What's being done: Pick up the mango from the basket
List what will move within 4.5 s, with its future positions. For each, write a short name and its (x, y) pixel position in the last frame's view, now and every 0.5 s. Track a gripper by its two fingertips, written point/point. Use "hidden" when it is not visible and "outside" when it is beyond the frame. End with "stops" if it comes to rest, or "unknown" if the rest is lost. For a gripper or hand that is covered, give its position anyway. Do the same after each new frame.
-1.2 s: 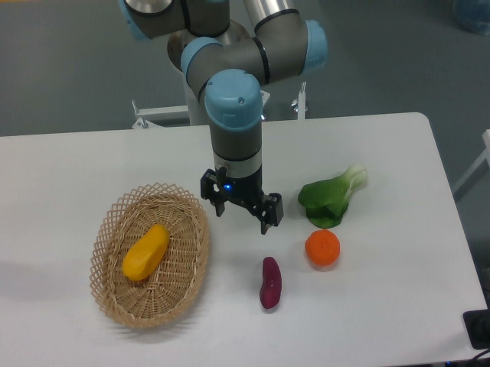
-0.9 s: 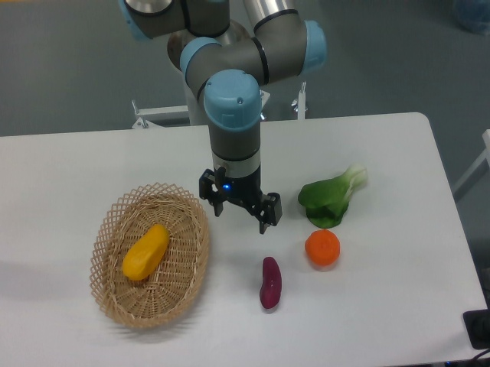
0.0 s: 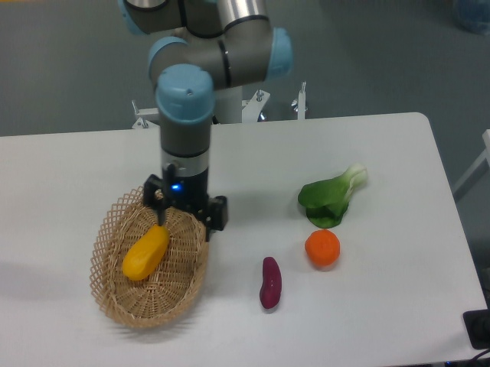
yellow mango: (145, 252) (145, 252) (145, 252) (145, 252) (145, 252) (142, 253) (161, 259) (229, 240) (287, 235) (330, 247)
gripper: (208, 238)/(164, 224) (161, 256)/(120, 241) (158, 259)/(119, 244) (158, 262)/(121, 247) (156, 262)/(125, 251) (150, 261)/(129, 254) (169, 261)/(145, 254) (245, 239)/(220, 232) (316, 231)/(290, 224) (346, 249)/(319, 242)

